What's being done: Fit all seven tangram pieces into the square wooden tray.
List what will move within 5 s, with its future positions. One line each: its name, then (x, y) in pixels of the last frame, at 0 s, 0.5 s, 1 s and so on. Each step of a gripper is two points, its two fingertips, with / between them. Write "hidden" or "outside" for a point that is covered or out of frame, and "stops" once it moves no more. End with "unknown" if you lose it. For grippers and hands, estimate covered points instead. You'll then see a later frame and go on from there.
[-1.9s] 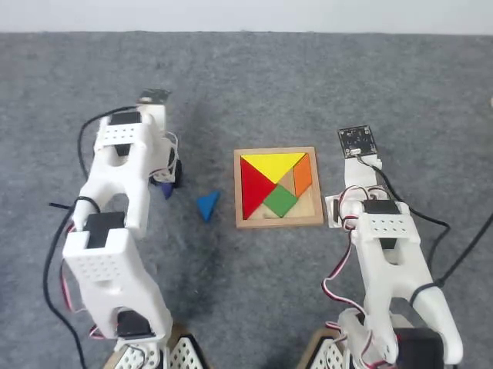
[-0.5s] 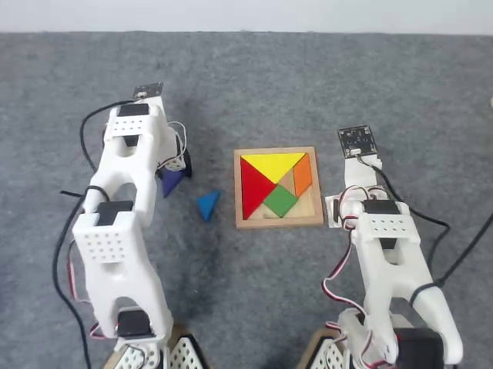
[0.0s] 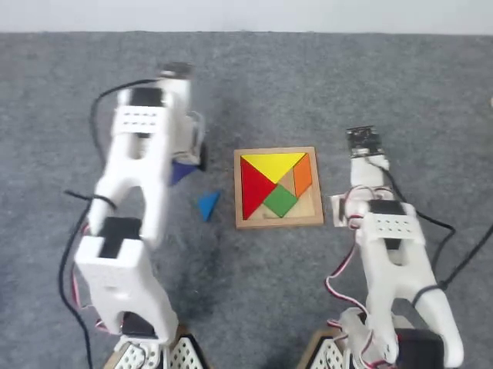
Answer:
purple triangle piece: (179, 167) (266, 185) (294, 192) (299, 199) (306, 208) stops
left gripper: (173, 165)/(203, 168) (260, 181)/(284, 197) (287, 186)/(310, 204) (291, 195)/(312, 213) (299, 204)/(321, 221) (295, 201)/(318, 214) (295, 201)/(324, 218) (293, 189)/(313, 198) (292, 197)/(305, 203) (265, 160)/(283, 165) (209, 191)/(235, 200)
right gripper: (361, 201)/(370, 200) (417, 213)/(426, 216) (427, 218)/(436, 221) (427, 219)/(435, 221) (427, 219)/(435, 221) (427, 219)/(435, 221) (427, 219)/(435, 221) (427, 219)/(435, 221) (427, 219)/(435, 221) (423, 217)/(432, 220) (418, 216)/(426, 217)

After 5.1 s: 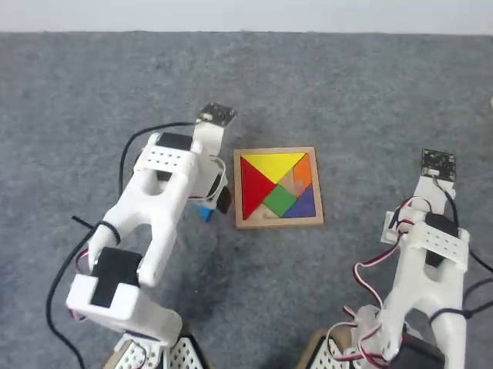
small blue triangle piece: (207, 205) (207, 205) (204, 203) (199, 200) (232, 199) (258, 211) stops
left gripper: (197, 201)/(224, 211) (196, 204)/(216, 218) (195, 202)/(212, 214) (192, 198)/(206, 206) (227, 193)/(238, 206) (260, 202)/(260, 218) (265, 193)/(270, 209) (271, 184)/(280, 200) (279, 183)/(288, 197) (280, 180)/(287, 189) (294, 183)/(302, 192)

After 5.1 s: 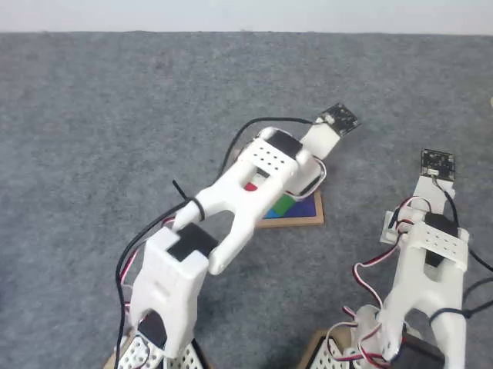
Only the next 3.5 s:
left gripper: (297, 184)/(305, 193) (300, 190)/(308, 199) (283, 159)/(294, 168) (112, 132)/(127, 132) (62, 148)/(96, 138) (89, 189)/(128, 183) (126, 224)/(168, 223) (129, 228)/(169, 225)
right gripper: (417, 215)/(425, 217) (417, 215)/(425, 217) (417, 215)/(425, 217) (417, 215)/(425, 217) (414, 214)/(422, 215) (390, 228)/(399, 229) (369, 248)/(379, 246) (369, 248)/(379, 246)

